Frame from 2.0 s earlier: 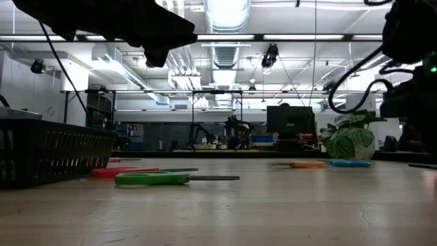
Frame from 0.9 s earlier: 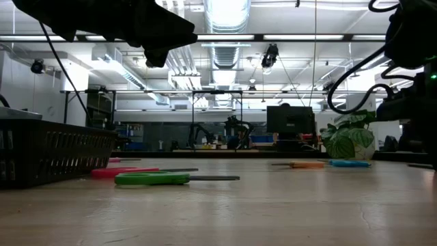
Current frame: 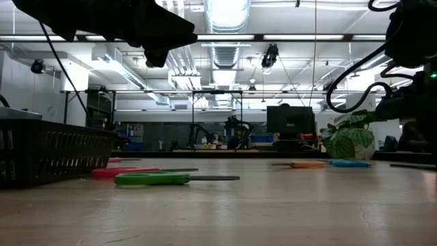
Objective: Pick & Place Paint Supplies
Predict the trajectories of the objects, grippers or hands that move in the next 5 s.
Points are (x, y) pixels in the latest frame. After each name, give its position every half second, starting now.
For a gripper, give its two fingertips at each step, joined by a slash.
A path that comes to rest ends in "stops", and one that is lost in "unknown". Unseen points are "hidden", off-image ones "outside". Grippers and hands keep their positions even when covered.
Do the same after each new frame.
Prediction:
black paintbrush: (428, 167) (406, 134) (308, 29) (284, 8) (230, 31) (210, 29) (201, 36) stops
robot's left gripper: (196, 37)/(192, 28) (196, 38)/(192, 29) (196, 38)/(192, 30) (196, 37)/(192, 28) (196, 35)/(193, 26) (197, 35)/(193, 26) (197, 35)/(193, 26) (198, 29)/(194, 20) (198, 23)/(193, 13) (199, 18)/(194, 7) (198, 16)/(195, 10)
robot's right gripper: outside (394, 136)/(396, 136) (307, 33)/(308, 34) (278, 0)/(278, 1) (227, 31)/(228, 31) (208, 32)/(209, 32) (201, 43)/(202, 44) (198, 43)/(199, 44) stops

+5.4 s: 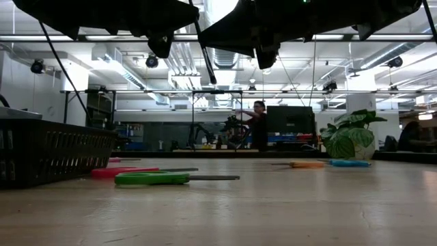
black paintbrush: (199, 36) (199, 36) (199, 35) (199, 35) (199, 36) (199, 36) (199, 36) (199, 36) (196, 26) hidden hidden
robot's left gripper: (197, 14)/(196, 13) (197, 14)/(197, 13) (196, 13)/(196, 13) (196, 13)/(196, 13) (197, 15)/(197, 14) (197, 14)/(196, 14) (196, 15)/(196, 14) (196, 15)/(196, 14) (194, 10)/(194, 10) outside outside
robot's right gripper: (198, 41)/(198, 41) (198, 41)/(198, 42) (196, 38)/(197, 39) (196, 37)/(197, 38) (192, 29)/(200, 43) (196, 16)/(206, 39) (247, 13)/(249, 37) outside/(266, 20) stops

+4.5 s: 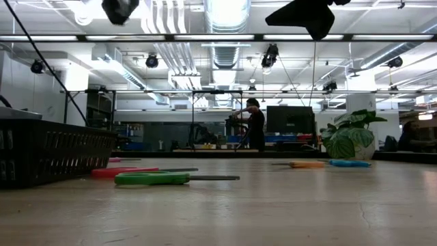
robot's left gripper: outside outside outside outside outside outside outside outside (98, 83)/(90, 75) (201, 7)/outside (204, 19)/(200, 6)

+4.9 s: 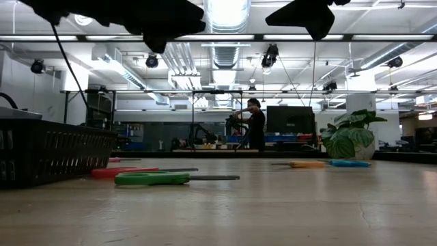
robot's left gripper: (204, 23)/(201, 12) (198, 0)/outside (195, 18)/(185, 4) stops
robot's right gripper: outside/(266, 22) outside/(266, 22) outside/(265, 21) outside/(264, 18) (276, 45)/(290, 60) (310, 80)/(330, 82) (335, 121)/(357, 118) (341, 148)/(363, 146) (332, 150)/(354, 149) (342, 166)/(364, 166) (346, 165)/(357, 165)

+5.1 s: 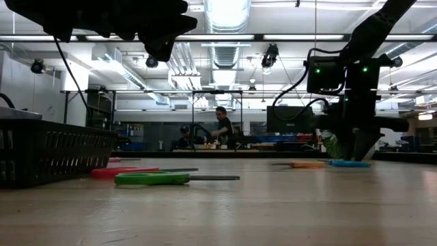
paintbrush with silver ferrule: (350, 163) (354, 162) (352, 158) (330, 131) (278, 42) (247, 26) (217, 10) (201, 3) (191, 3) (182, 8) (182, 9)
robot's left gripper: (194, 21)/(184, 7) (194, 22)/(184, 8) (194, 24)/(183, 10) (193, 25)/(183, 12) (193, 26)/(183, 12) (195, 28)/(186, 15) (197, 29)/(190, 16) (197, 29)/(190, 16) (197, 28)/(190, 16) (197, 29)/(190, 17) (196, 29)/(191, 20)
robot's right gripper: (347, 164)/(355, 164) (350, 164)/(351, 164) (347, 158)/(348, 158) (328, 132)/(328, 132) (274, 44)/(274, 45) outside outside outside outside outside outside

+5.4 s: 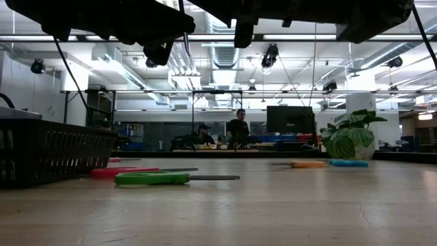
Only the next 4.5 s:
robot's left gripper: (192, 26)/(191, 24) (192, 26)/(191, 25) (192, 27)/(191, 26) (192, 27)/(191, 26) (191, 27)/(191, 27) (192, 27)/(191, 26) (192, 27)/(191, 26) (192, 27)/(191, 26) (183, 18)/(183, 17) outside
robot's right gripper: outside outside outside outside outside outside/(228, 4) outside outside outside outside

